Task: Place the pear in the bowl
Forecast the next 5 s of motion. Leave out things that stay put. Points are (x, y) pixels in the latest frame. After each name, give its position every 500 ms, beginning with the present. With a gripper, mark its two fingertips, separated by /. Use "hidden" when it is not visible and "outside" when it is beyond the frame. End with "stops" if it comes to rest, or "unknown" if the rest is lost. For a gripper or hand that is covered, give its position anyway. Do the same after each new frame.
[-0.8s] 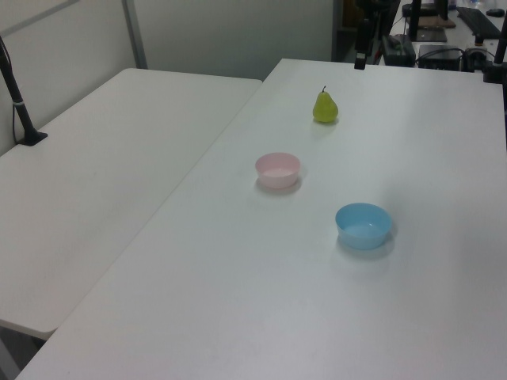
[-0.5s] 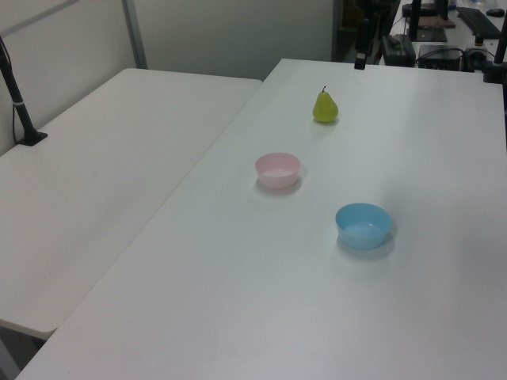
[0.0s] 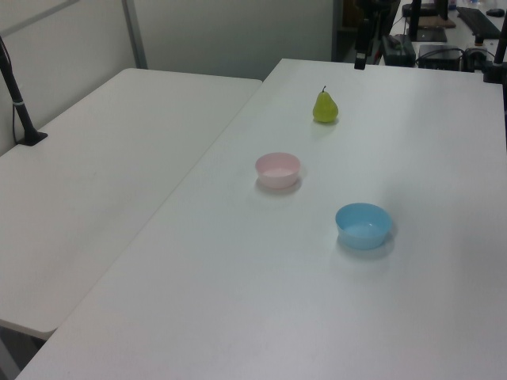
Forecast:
green pear: (325, 108) (325, 108) (325, 108) (325, 108) (325, 108) (325, 108) (324, 108) (322, 102) (318, 80) (305, 76) (292, 87)
gripper: (366, 56)/(359, 69) (367, 53)/(362, 66) (363, 45)/(366, 59) (352, 52)/(351, 67) (337, 73)/(332, 90) (331, 90)/(326, 107) (327, 101)/(324, 113) (327, 100)/(323, 112) (322, 73)/(318, 84) (313, 59)/(309, 68) (296, 78)/(293, 88)

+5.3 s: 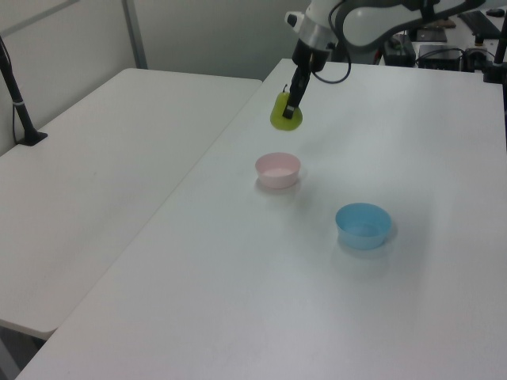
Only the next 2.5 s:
green pear: (286, 112) (282, 136) (276, 159) (276, 164) stops
gripper: (289, 106)/(286, 117) (283, 138)/(281, 151) (279, 154)/(277, 168) (278, 153)/(275, 169) (279, 130)/(274, 150) (316, 76)/(310, 93)

